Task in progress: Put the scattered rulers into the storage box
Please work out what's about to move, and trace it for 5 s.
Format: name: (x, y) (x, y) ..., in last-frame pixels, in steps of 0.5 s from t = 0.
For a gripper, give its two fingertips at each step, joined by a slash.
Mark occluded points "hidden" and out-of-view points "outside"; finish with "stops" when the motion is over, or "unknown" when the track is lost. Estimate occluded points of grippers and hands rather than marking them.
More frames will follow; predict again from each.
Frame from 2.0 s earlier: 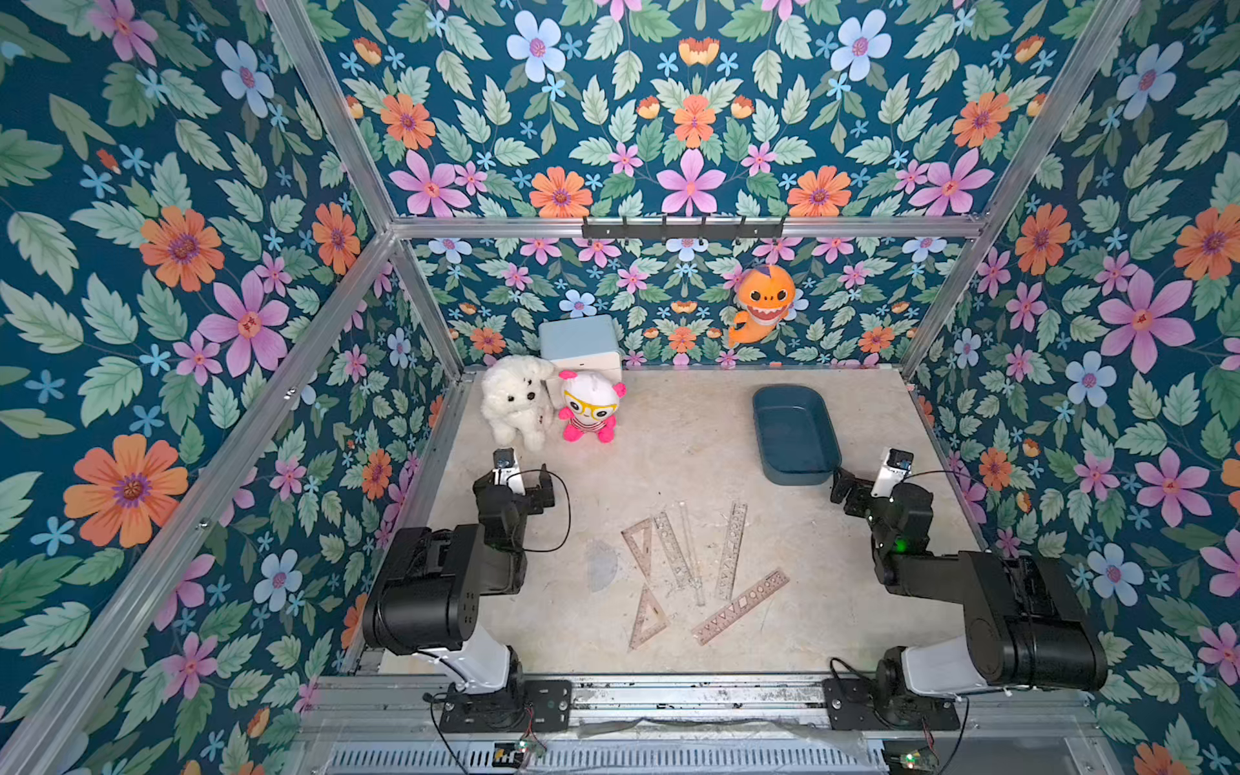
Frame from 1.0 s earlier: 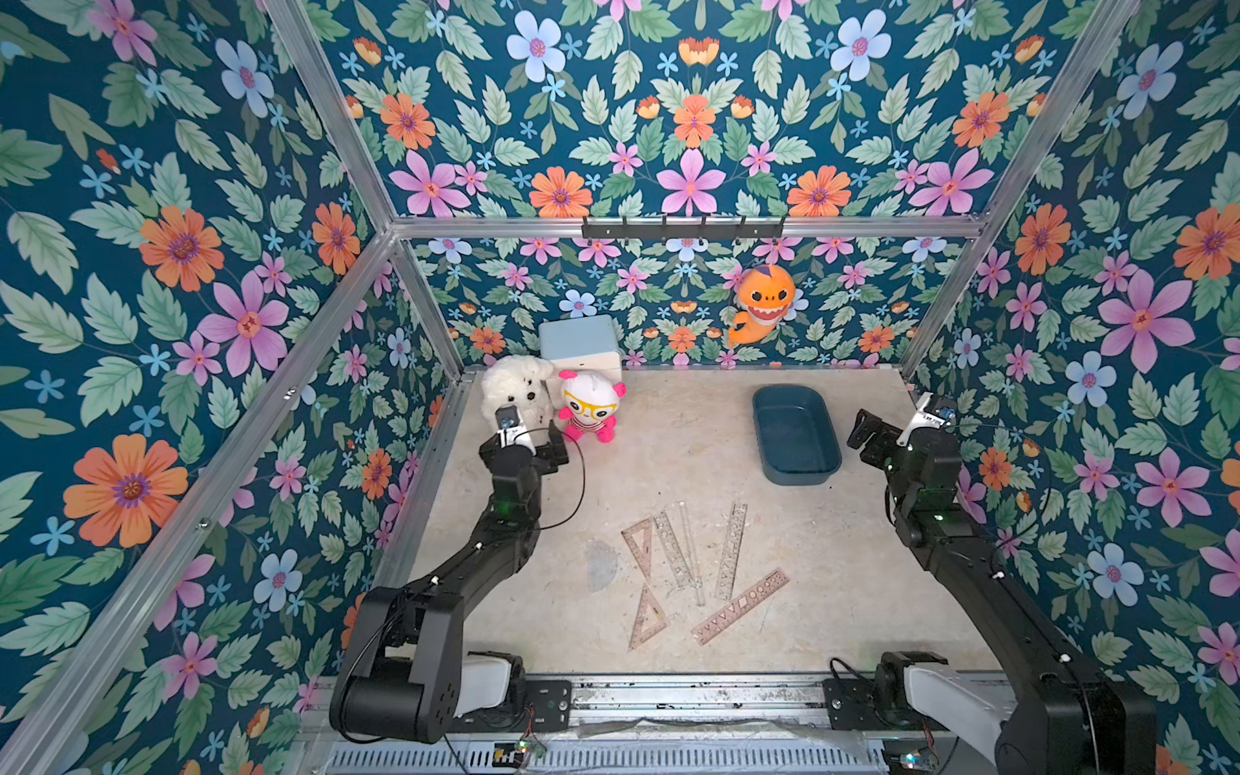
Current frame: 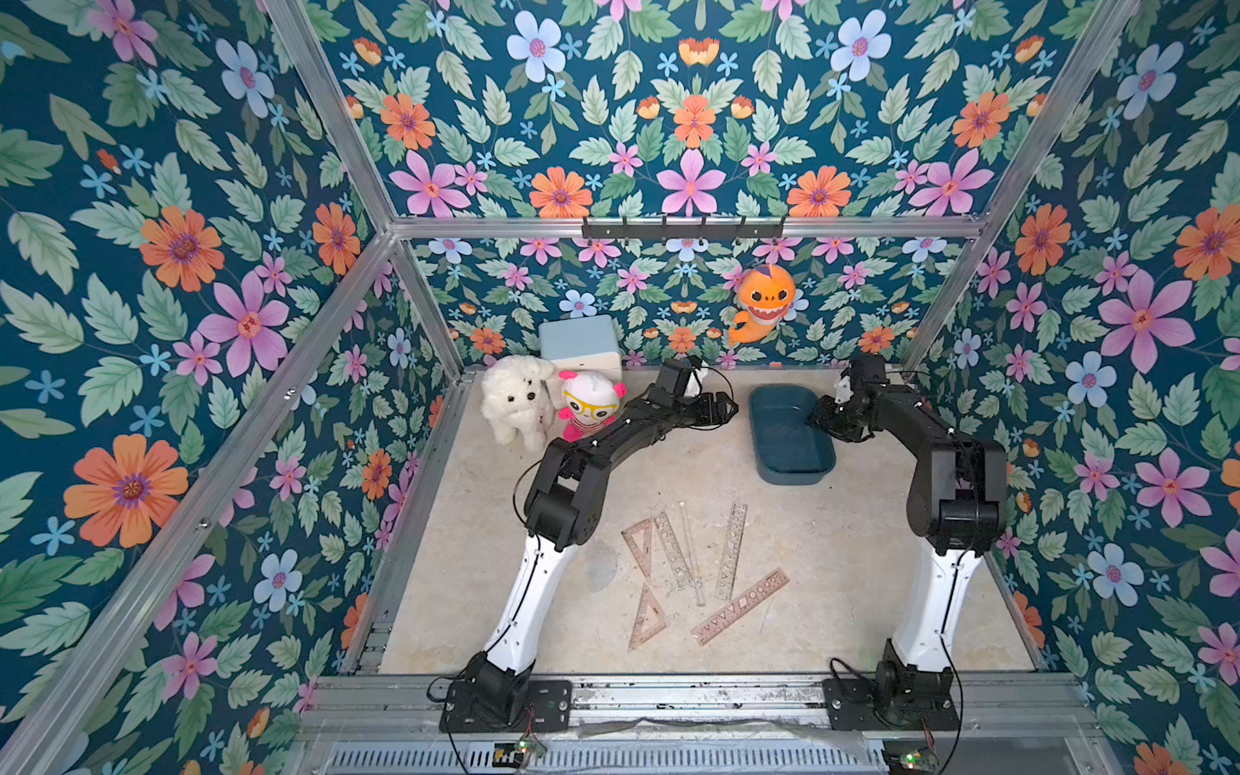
teal storage box: (790, 432) (756, 432) (736, 430) stops
robot's left gripper: (706, 409)/(736, 406) (702, 425)/(728, 418) (695, 425)/(720, 416) (681, 414)/(707, 406) (666, 479)/(695, 475) (655, 494)/(688, 492) (656, 499)/(689, 497) (659, 502)/(692, 501) (663, 504)/(695, 502) (695, 521)/(716, 521) (705, 529)/(721, 528)
robot's right gripper: (807, 420)/(825, 428) (773, 421)/(790, 428) (753, 417)/(769, 424) (758, 407)/(778, 414) (748, 486)/(776, 493) (710, 541)/(742, 550) (715, 550)/(740, 556) (723, 545)/(737, 547) (721, 538)/(735, 539) (724, 536)/(739, 537) (729, 542)/(730, 542)

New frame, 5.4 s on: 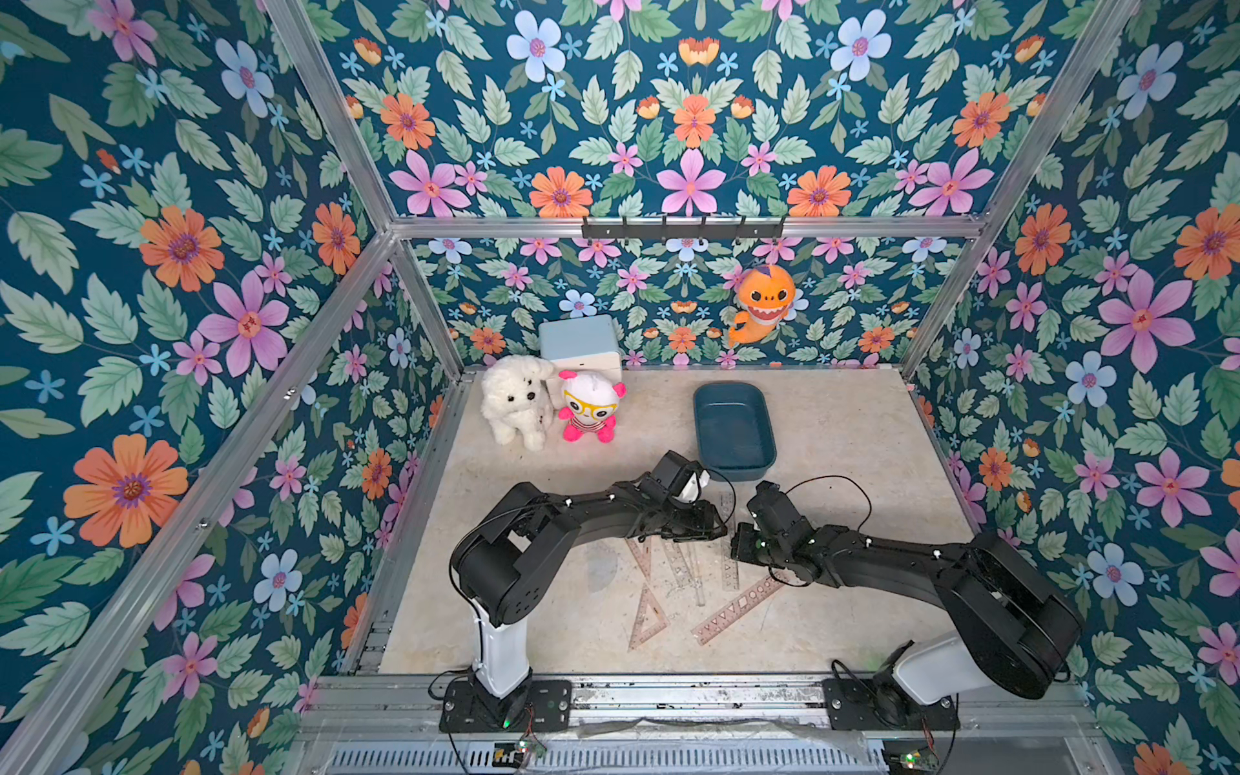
pale pink stencil ruler: (730, 541) (727, 538) (725, 536) (726, 534) (729, 524) (724, 479) (719, 460) (717, 459) (728, 440) (734, 430) (736, 426)
robot's left gripper: (708, 533)/(726, 531) (709, 536)/(727, 534) (719, 537)/(730, 536) (724, 537)/(725, 537) (726, 523)/(727, 522) (724, 481)/(724, 481) (723, 470)/(723, 470) (722, 471)/(722, 471) (703, 458)/(722, 451) (661, 431)/(683, 425) (652, 433)/(674, 427)
robot's right gripper: (733, 544)/(734, 544) (735, 544)/(736, 545) (730, 539)/(731, 539) (734, 539)/(735, 539) (755, 523)/(756, 523) (733, 514)/(744, 524) (719, 508)/(725, 516) (722, 509)/(723, 511) (721, 488)/(721, 489) (716, 441)/(717, 442) (715, 448)/(715, 449)

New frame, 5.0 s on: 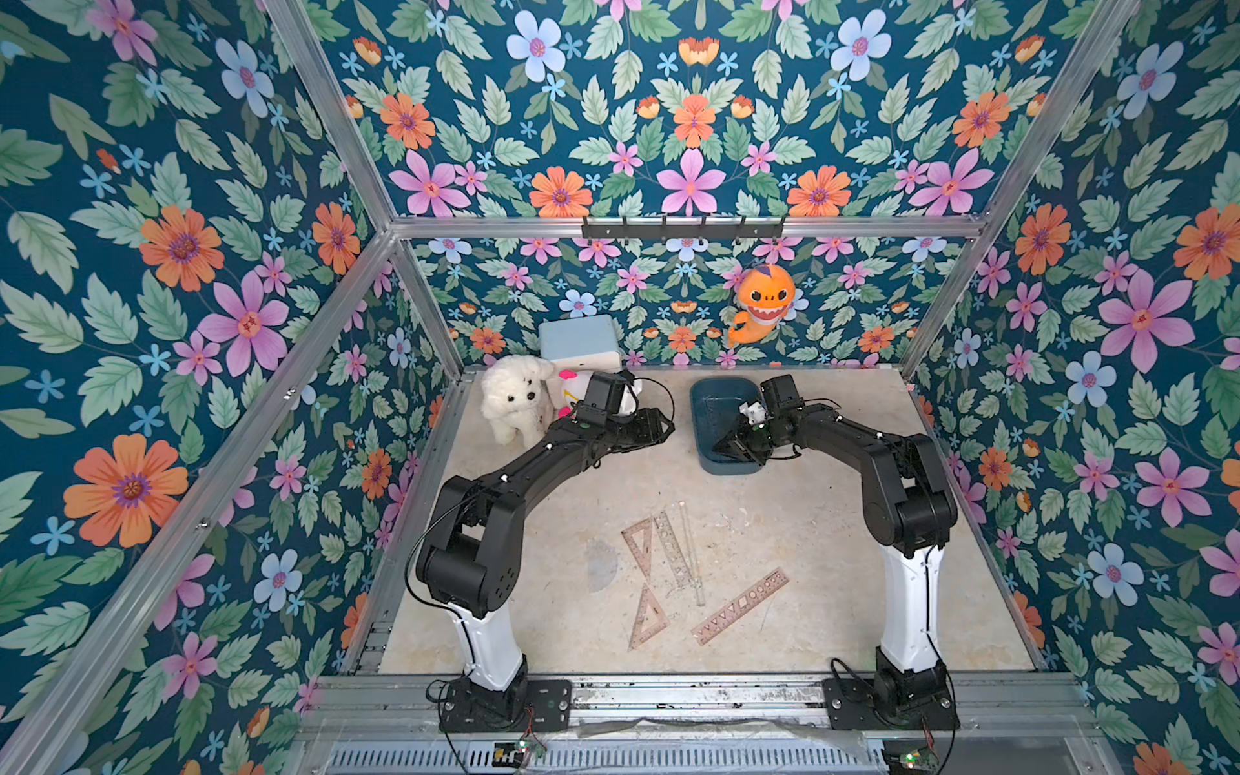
robot's left gripper: (652, 433)/(674, 427) (652, 434)/(673, 427) (650, 431)/(671, 424) (649, 429)/(670, 423) (646, 428)/(667, 422) (614, 462)/(639, 458) (595, 484)/(621, 482) stops
robot's right gripper: (715, 448)/(715, 449) (712, 442)/(721, 451) (713, 443)/(728, 455) (710, 440)/(729, 452) (714, 431)/(736, 440) (697, 505)/(721, 506) (678, 547)/(697, 547) (688, 548)/(701, 548) (683, 551)/(694, 551) (689, 551)/(694, 551) (699, 535)/(704, 535)

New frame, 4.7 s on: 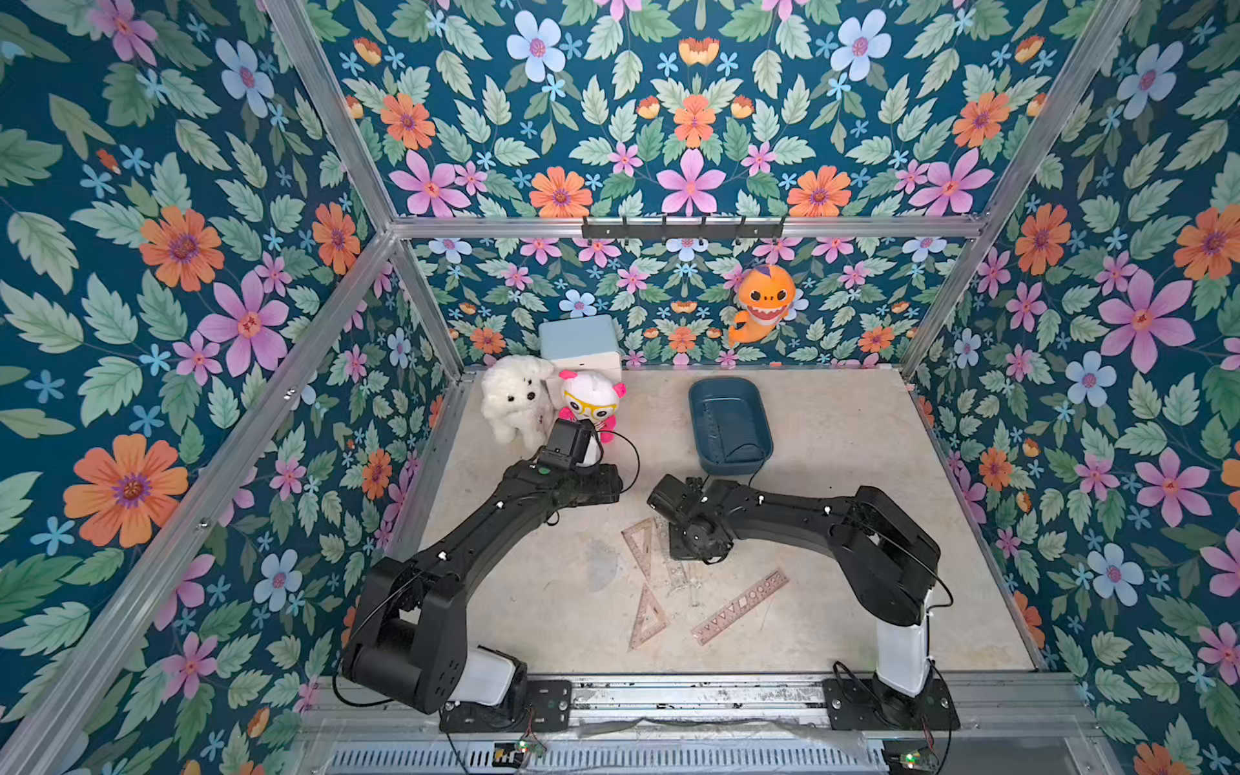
thin clear ruler: (692, 554) (709, 521) (730, 437) (730, 422) stops
robot's left gripper: (597, 488)/(621, 485) (600, 481)/(625, 478) (625, 443)/(650, 441) (619, 434)/(644, 431) (621, 439)/(644, 436) (618, 439)/(642, 436) (621, 440)/(645, 436) (627, 492)/(649, 485) (618, 511)/(640, 502) stops
robot's right gripper: (690, 550)/(694, 550) (707, 511)/(711, 511) (729, 420)/(733, 420) (731, 407)/(734, 407) (728, 423)/(732, 423) (724, 424)/(734, 424) (725, 398)/(738, 399) (709, 494)/(726, 492) (659, 550)/(685, 542) (659, 549)/(681, 542) (673, 547)/(690, 542)

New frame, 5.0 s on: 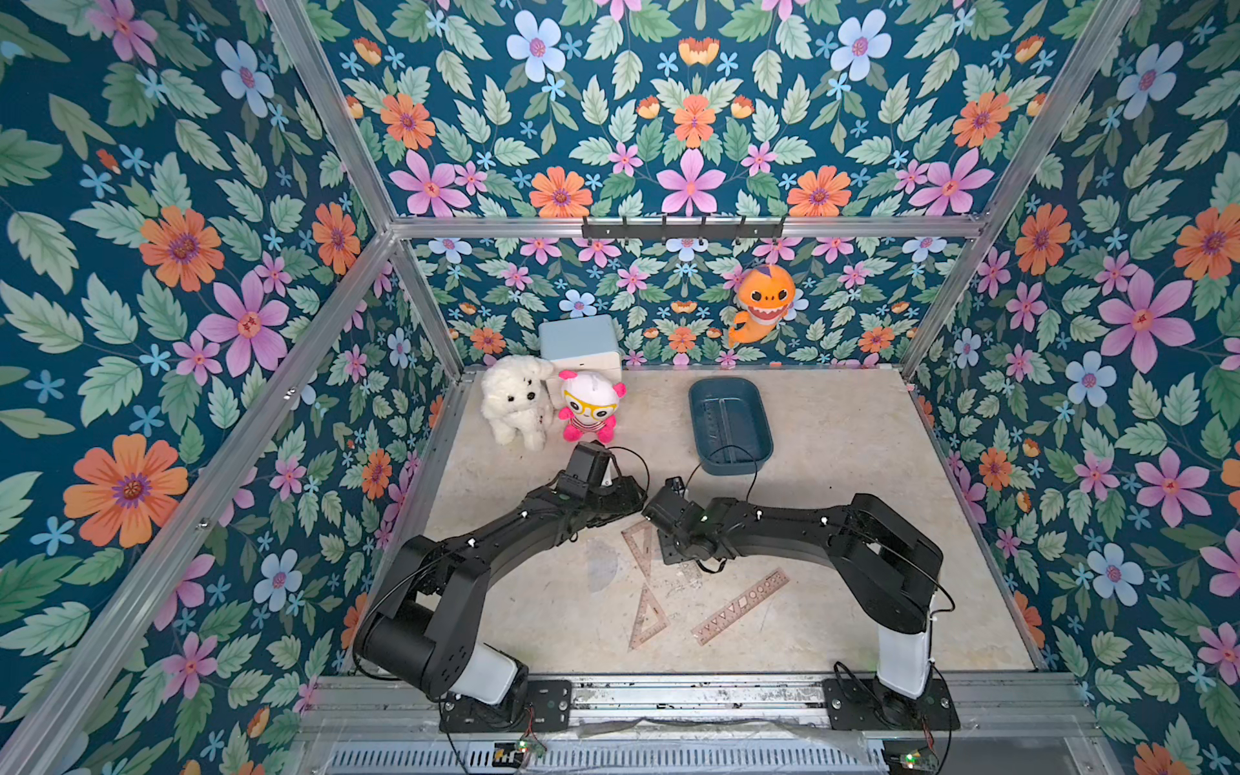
clear stencil ruler: (678, 548) (692, 547) (706, 545) stops
robot's left gripper: (623, 505)/(645, 496) (642, 509)/(665, 502) (665, 519)/(688, 512) (677, 539)/(699, 532) (690, 543)/(710, 536) stops
robot's right gripper: (673, 547)/(690, 542) (694, 547)/(709, 546) (698, 546)/(716, 546) (711, 561)/(727, 562) (706, 562)/(721, 564) (700, 559)/(714, 561) (707, 553)/(714, 554) (718, 555)/(723, 556) (720, 549)/(720, 549) stops

